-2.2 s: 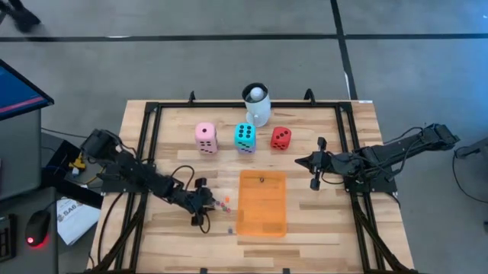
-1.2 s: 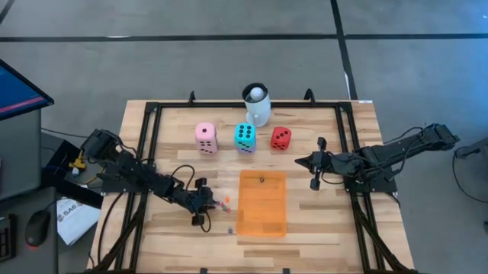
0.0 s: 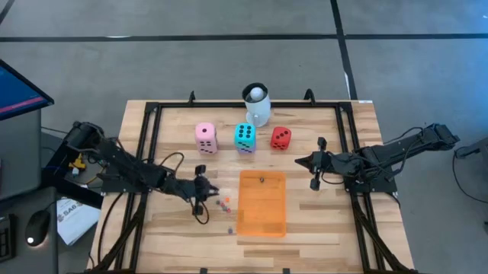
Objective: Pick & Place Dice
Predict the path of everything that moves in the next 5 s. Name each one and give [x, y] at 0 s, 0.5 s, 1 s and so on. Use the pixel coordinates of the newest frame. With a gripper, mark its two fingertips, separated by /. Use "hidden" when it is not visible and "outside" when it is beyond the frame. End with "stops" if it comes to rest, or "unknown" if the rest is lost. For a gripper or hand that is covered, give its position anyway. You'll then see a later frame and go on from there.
small gray die: [217, 192] [220, 169] [235, 169] [249, 168] [255, 174] [257, 178] stops
robot's left gripper: [220, 189]/[219, 191] [222, 167]/[223, 169] [234, 158]/[234, 161] [252, 165]/[252, 168] [258, 175]/[259, 178] [256, 180]/[256, 183] [257, 179]/[258, 183] [260, 176]/[261, 180] [253, 169]/[254, 173] [235, 169]/[235, 174] [230, 173]/[230, 177]

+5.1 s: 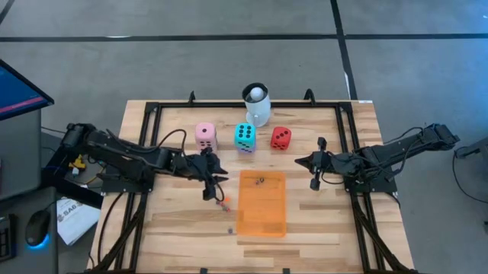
robot's left gripper: [227, 175]/[227, 179] [223, 182]/[223, 189] [224, 179]/[224, 190] [226, 195]/[226, 206] [228, 193]/[228, 203] [228, 192]/[229, 201] [226, 192]/[227, 201] [228, 193]/[228, 202] [229, 192]/[229, 204] stops

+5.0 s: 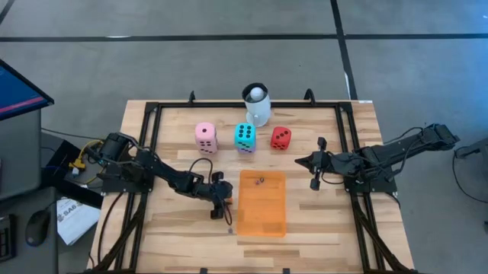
small orange die: [230, 199] [230, 199] [230, 199] [229, 199] [231, 190] [239, 176] [249, 172] [250, 176] [251, 179] [253, 183] [255, 186]
robot's left gripper: [231, 195]/[231, 204] [231, 197]/[231, 202] [231, 198]/[231, 201] [231, 198]/[231, 201] [231, 191]/[231, 194] [242, 169]/[242, 172] [252, 170]/[252, 173] [252, 176]/[253, 179] [251, 175]/[252, 180] [252, 174]/[253, 179] [248, 166]/[249, 171]

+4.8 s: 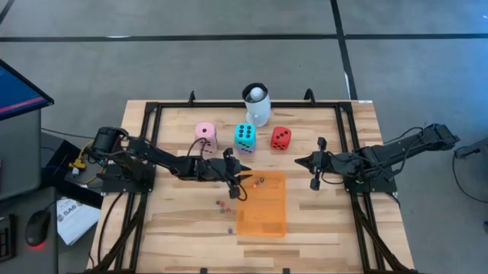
robot's left gripper: [251, 169]/[252, 174] [242, 165]/[242, 170] [233, 172]/[233, 177] [223, 185]/[223, 190] [216, 192]/[216, 196] [218, 186]/[218, 195] [218, 194]/[218, 203] [220, 197]/[219, 206] stops

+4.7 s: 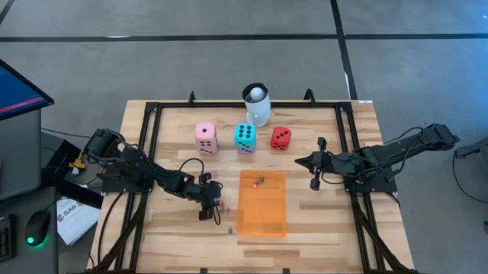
small purple die: [218, 202] [218, 202] [217, 202] [217, 202] hidden [231, 174] [239, 170] [247, 173] [251, 178] stops
robot's left gripper: [219, 197]/[219, 206] [218, 199]/[218, 204] [218, 200]/[218, 203] [222, 196]/[222, 199] [225, 188]/[225, 191] [235, 170]/[235, 173] [240, 167]/[240, 169] [249, 172]/[249, 174] [253, 179]/[253, 181] stops

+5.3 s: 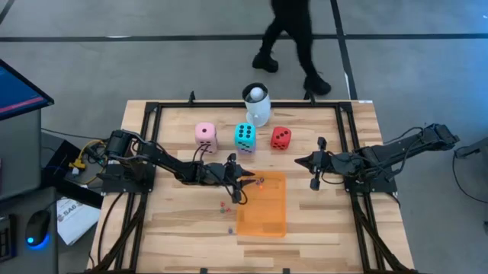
robot's left gripper: [255, 176]/[256, 180] [254, 174]/[254, 176] [232, 168]/[232, 168] [210, 162]/[210, 162] [201, 167]/[201, 167] [195, 169]/[195, 169] stops
robot's right gripper: [295, 161]/[295, 161] [295, 161]/[295, 161] [295, 161]/[295, 161] [295, 161]/[295, 161] [294, 159]/[294, 159] [293, 159]/[293, 159] [293, 159]/[293, 159] [293, 158]/[293, 158] [290, 142]/[290, 142] [284, 134]/[284, 134] [287, 122]/[287, 122]

